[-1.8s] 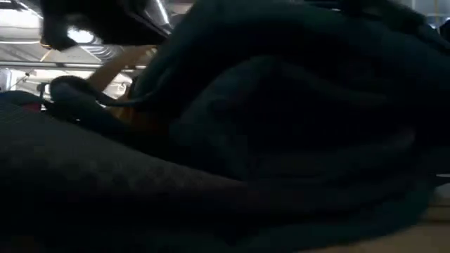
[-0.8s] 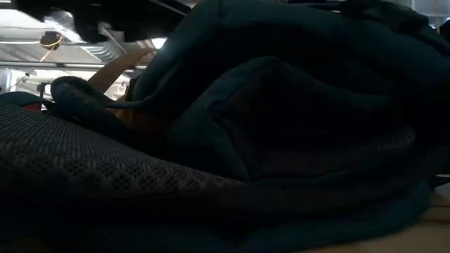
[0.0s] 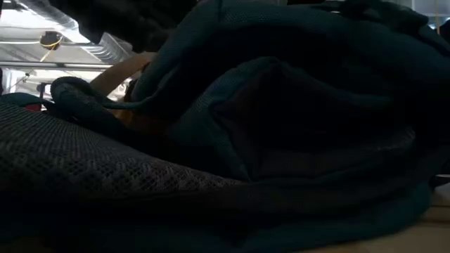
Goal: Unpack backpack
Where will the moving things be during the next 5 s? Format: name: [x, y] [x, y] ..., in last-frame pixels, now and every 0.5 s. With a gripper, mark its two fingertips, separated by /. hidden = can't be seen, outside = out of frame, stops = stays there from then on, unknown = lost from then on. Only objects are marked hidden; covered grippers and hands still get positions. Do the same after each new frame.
teal and tan backpack: [243, 134] [231, 129] [184, 113] [124, 103] [110, 104] [107, 108] [105, 109] [105, 109] [127, 109] stops
left gripper: [193, 67]/[204, 53] [173, 67]/[183, 56] outside outside outside outside outside outside outside outside outside
right gripper: outside outside outside [304, 54]/[310, 56] [253, 46]/[260, 48] [190, 36]/[197, 38] [158, 21]/[166, 23] [153, 25]/[162, 27] [179, 60]/[188, 61] [197, 56]/[205, 58] [188, 46]/[197, 46]

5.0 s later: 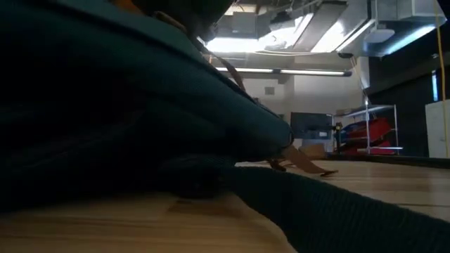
teal and tan backpack: [127, 109] [128, 109] [136, 110] [135, 114] [142, 119] [153, 121] [152, 122] [150, 122] [155, 123] [154, 120] [153, 118]
left gripper: outside outside outside outside outside outside outside outside [74, 81]/[109, 83] [76, 78]/[109, 79] [88, 78]/[125, 75]
right gripper: [188, 46]/[197, 46] [187, 47]/[195, 49] [178, 38]/[187, 39] [195, 21]/[203, 24] [230, 11]/[237, 14] [261, 13]/[269, 17] [261, 17]/[268, 20] [263, 34]/[269, 38] [278, 56]/[281, 61] [272, 47]/[276, 52] [269, 28]/[273, 34]

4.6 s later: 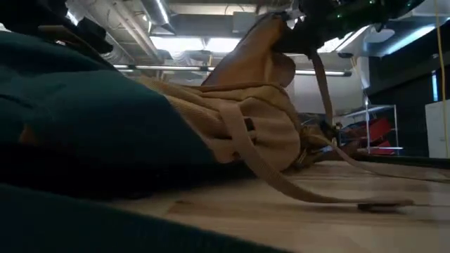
teal and tan backpack: [153, 119] [153, 118] [153, 121] [153, 120] [155, 119] [155, 121] [155, 122] [155, 122] [158, 123] [160, 125] [162, 126]
left gripper: [76, 77]/[109, 79] [91, 79]/[129, 74] [101, 83]/[132, 81] [116, 89]/[141, 88] [127, 94]/[149, 91] [129, 91]/[152, 86] [116, 89]/[145, 87] [98, 93]/[134, 94] [109, 101]/[139, 103] [112, 102]/[141, 103] [112, 102]/[142, 103]
right gripper: [271, 45]/[275, 51] [269, 24]/[272, 30] [270, 8]/[283, 19] [256, 20]/[267, 21] [244, 38]/[251, 30] [243, 43]/[249, 35] [242, 48]/[249, 40] [240, 57]/[247, 51] [238, 64]/[245, 58] stops

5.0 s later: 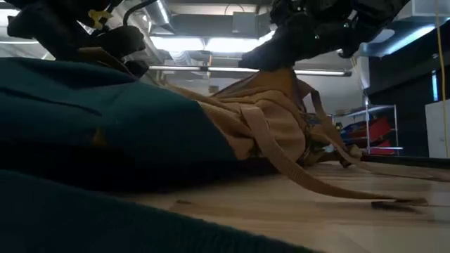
teal and tan backpack: [162, 126] [167, 125] [167, 125] [167, 125] [163, 125] [163, 126] [164, 129] [165, 131] [172, 134] [174, 132] [175, 132]
left gripper: [112, 102]/[142, 103] [131, 94]/[159, 89] [131, 90]/[164, 83] [119, 87]/[164, 79] [97, 93]/[152, 87] [87, 97]/[147, 92] [87, 101]/[147, 95] [86, 105]/[146, 98] [112, 111]/[154, 95] [143, 95]/[169, 78] [141, 107]/[171, 100]
right gripper: [238, 65]/[245, 59] [237, 65]/[244, 60] [230, 73]/[238, 70] [219, 95]/[227, 102] [221, 109]/[233, 116] [229, 117]/[243, 125] [240, 121]/[257, 129] [252, 125]/[271, 134] [249, 126]/[269, 133] stops

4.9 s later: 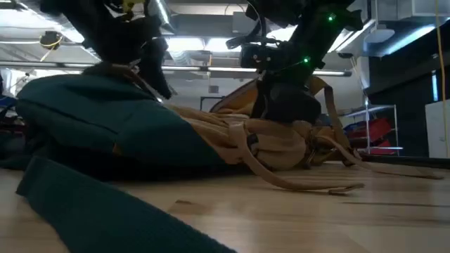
teal and tan backpack: [174, 131] [179, 134] [184, 136] [192, 136] [193, 135] [194, 130] stops
mesh pouch with pink trim: hidden hidden hidden hidden hidden [209, 93] [213, 65] [213, 67] [219, 60] [227, 51] [236, 42]
left gripper: [141, 105]/[170, 98] [143, 113]/[173, 107] [147, 120]/[176, 115] [159, 122]/[175, 119] [165, 108]/[172, 106] [170, 53]/[177, 50] [167, 12]/[174, 10] [162, 22]/[169, 20] [153, 31]/[161, 28] [145, 40]/[152, 35] [136, 49]/[144, 42]
right gripper: [247, 125]/[267, 132] [246, 125]/[263, 132] [244, 125]/[260, 132] [243, 124]/[257, 131] [242, 117]/[254, 124] [241, 92]/[248, 101] [238, 87]/[245, 90] [220, 68]/[225, 71] outside outside outside

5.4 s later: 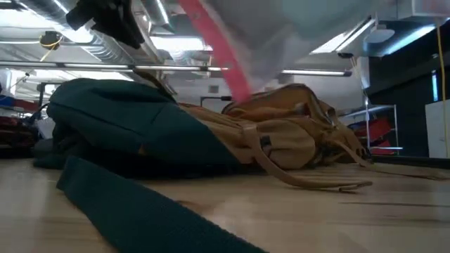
mesh pouch with pink trim: [276, 11] [341, 63] [366, 115] [369, 128] [373, 141] [376, 152] [376, 156] [376, 160] stops
left gripper: [136, 49]/[144, 42] [136, 56]/[143, 49] [134, 76]/[142, 69] [134, 76]/[144, 69] [135, 76]/[146, 69] [135, 77]/[147, 70] [131, 82]/[145, 75] [126, 86]/[142, 81] [123, 90]/[141, 85] stops
right gripper: outside outside [385, 21]/[395, 18] [403, 46]/[411, 45] [420, 72]/[428, 73] [420, 94]/[427, 97] [350, 106]/[359, 109] [281, 118]/[291, 122] [222, 129]/[233, 133] [214, 128]/[226, 134] [214, 128]/[225, 134]

